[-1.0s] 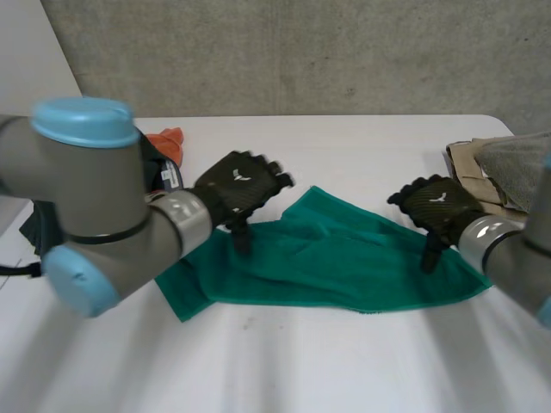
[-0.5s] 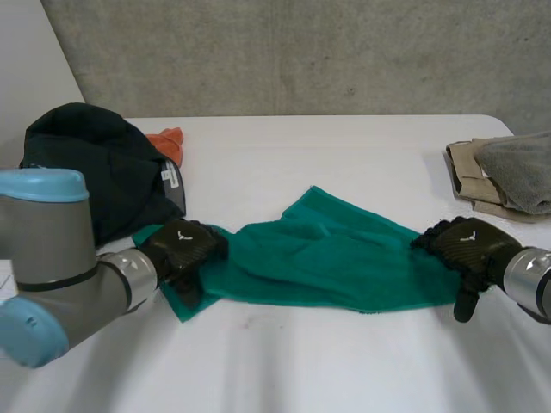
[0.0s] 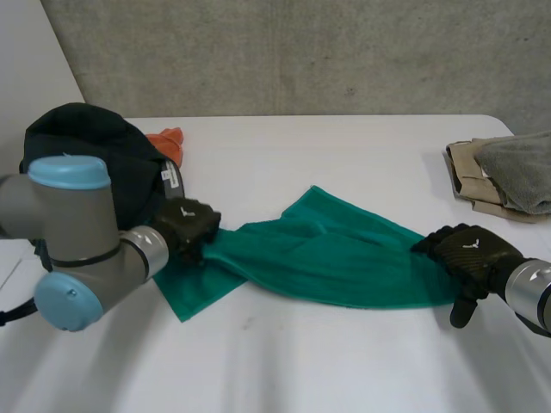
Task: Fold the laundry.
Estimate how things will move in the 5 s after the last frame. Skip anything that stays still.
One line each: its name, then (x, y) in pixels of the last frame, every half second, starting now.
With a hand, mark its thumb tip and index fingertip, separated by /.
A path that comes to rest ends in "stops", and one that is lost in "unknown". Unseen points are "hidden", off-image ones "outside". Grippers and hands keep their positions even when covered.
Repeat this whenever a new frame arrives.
green towel: (308, 256) (288, 250) (274, 247) (307, 253) (280, 69) (297, 204) (300, 219) (300, 219) (300, 219) (294, 211) (303, 232)
left black-gloved robot hand: (198, 262)/(208, 246) (182, 219)/(191, 196) (186, 233)/(192, 209) (191, 234)/(204, 213) (148, 48)/(162, 23) (172, 251)/(185, 231) (167, 270)/(182, 248) (164, 261)/(181, 237) (164, 262)/(182, 238) (161, 259)/(179, 237) (163, 273)/(181, 251)
right black-gloved robot hand: (457, 324)/(412, 250) (415, 339)/(381, 256) (397, 272)/(385, 249) (439, 240)/(412, 220) (448, 52)/(430, 22) (425, 245)/(408, 226) (451, 262)/(437, 249) (465, 286)/(431, 243) (449, 278)/(422, 240) (443, 251)/(427, 237) (464, 275)/(443, 258)

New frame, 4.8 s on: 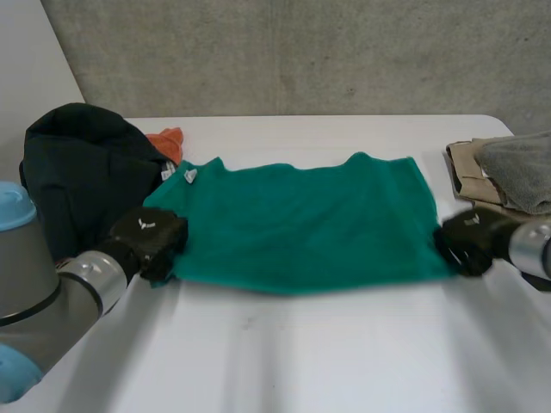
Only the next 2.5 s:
green towel: (301, 224) (306, 244) (306, 244) (300, 244) (299, 216) (298, 194)
left black-gloved robot hand: (159, 279)/(179, 256) (169, 264)/(184, 245) (148, 301)/(169, 237) (119, 261)/(128, 243) (125, 199)/(136, 180) (130, 149)/(143, 130)
right black-gloved robot hand: (466, 273)/(444, 255) (461, 279)/(442, 264) (452, 285)/(432, 268) (461, 288)/(439, 271) (473, 214)/(456, 200) (484, 154)/(470, 143)

